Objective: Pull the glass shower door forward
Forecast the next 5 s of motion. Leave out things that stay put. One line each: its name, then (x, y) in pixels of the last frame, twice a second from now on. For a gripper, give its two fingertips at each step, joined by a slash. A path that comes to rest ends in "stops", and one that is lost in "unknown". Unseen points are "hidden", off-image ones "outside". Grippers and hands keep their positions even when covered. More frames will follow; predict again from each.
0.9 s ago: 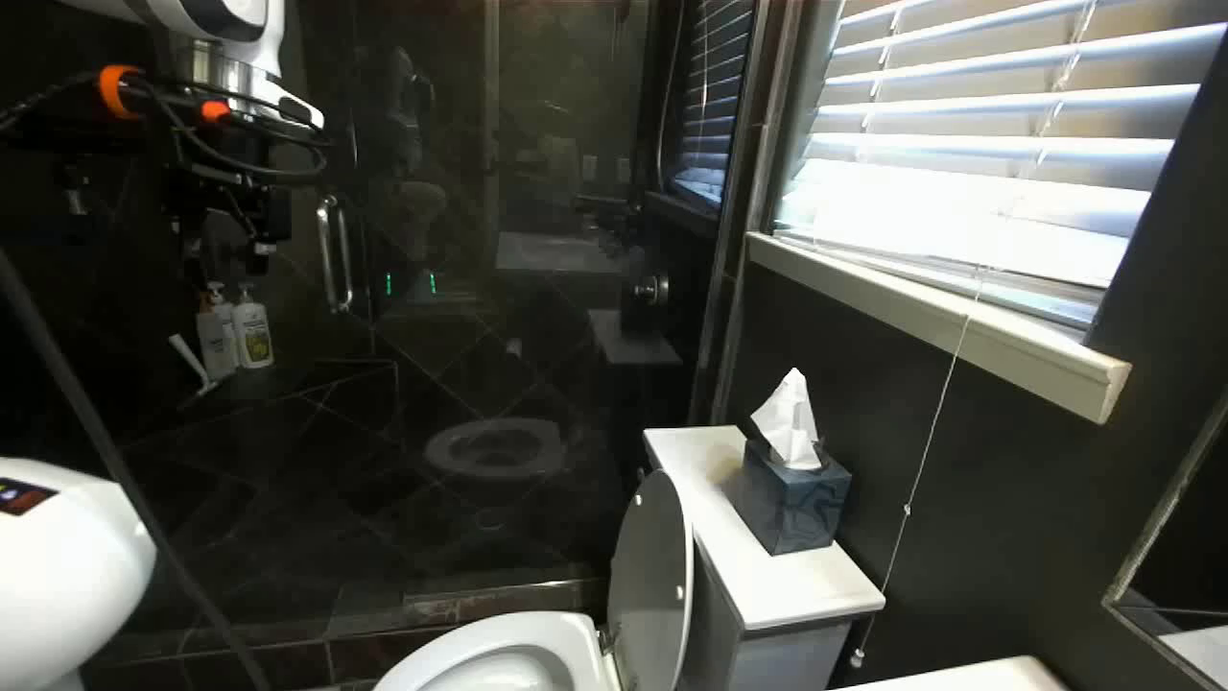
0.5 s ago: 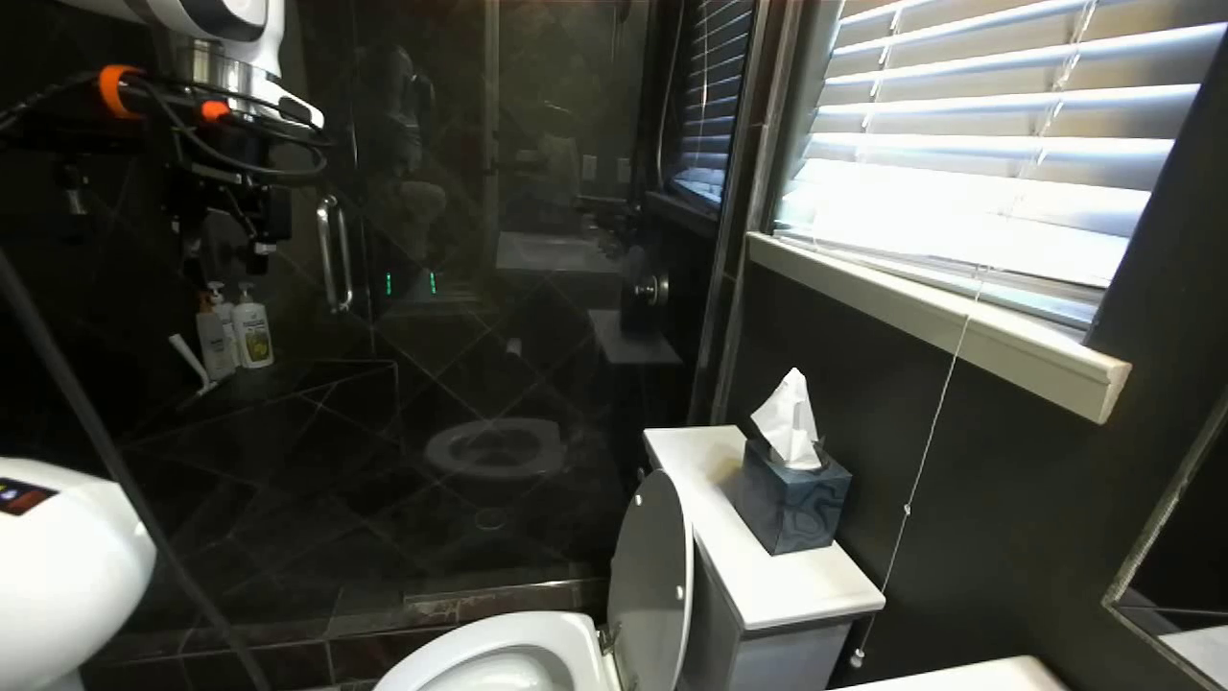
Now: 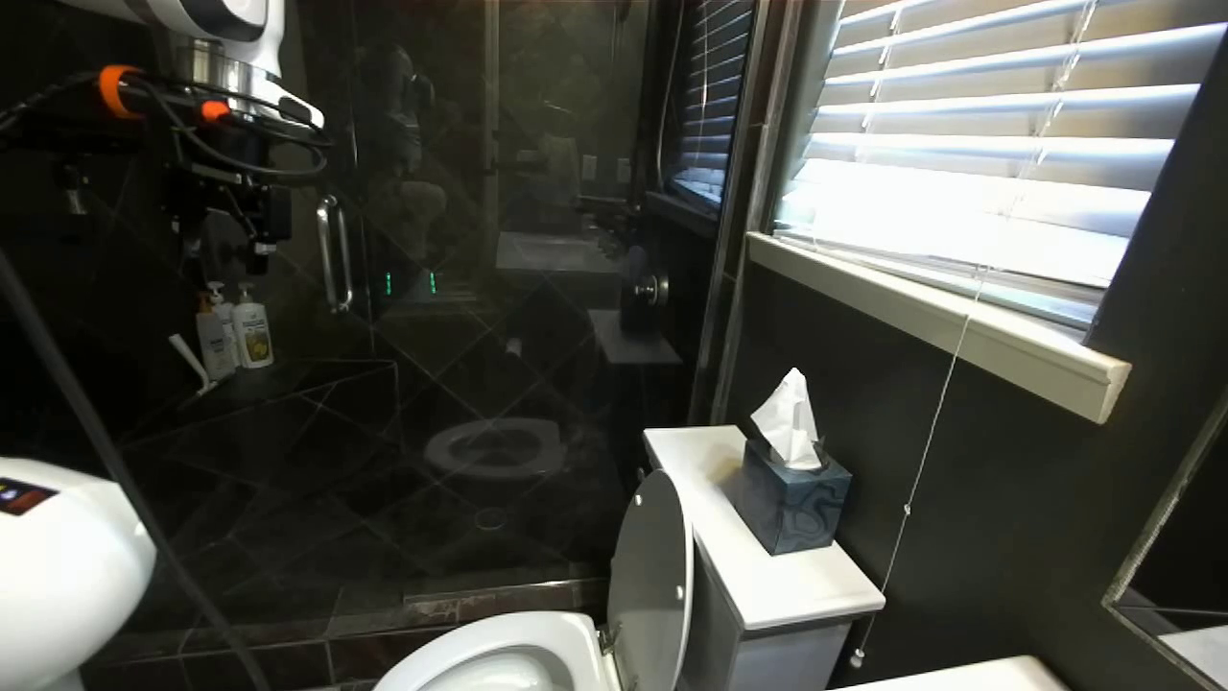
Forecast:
robot gripper: (198, 282)/(257, 273) (214, 266)/(279, 262) (237, 245)/(304, 251) (253, 230)/(320, 244) (257, 222)/(327, 236) (267, 202)/(337, 212) (287, 199)/(342, 205) (310, 208)/(345, 208) (317, 211)/(333, 211) (313, 213)/(326, 213) (306, 215)/(319, 215)

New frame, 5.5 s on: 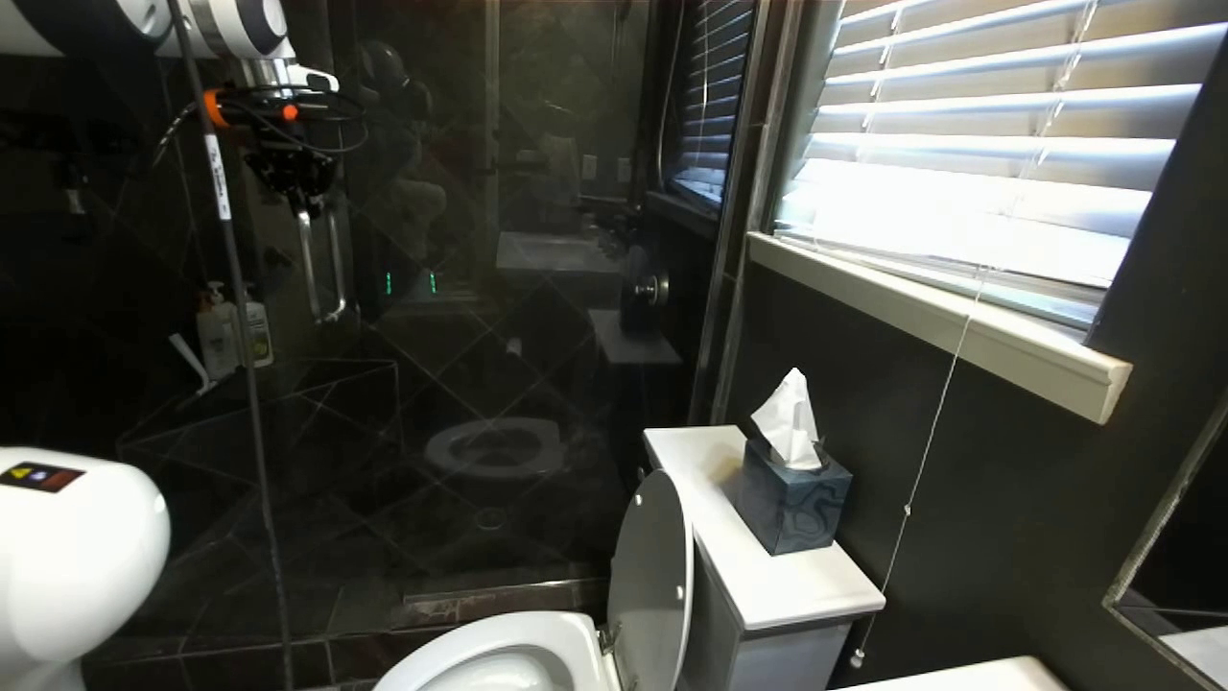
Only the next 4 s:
glass shower door: (207, 313) (201, 318) (194, 322) (189, 327) (183, 331) (178, 335) (188, 326) (210, 310) (219, 302)
robot gripper: (299, 217)/(313, 217) (286, 219)/(300, 219) (272, 222)/(287, 222) (258, 225)/(275, 225) (245, 228)/(262, 228) (231, 231)/(250, 231) (172, 218)/(214, 226) (158, 188)/(223, 196) (151, 139)/(240, 138)

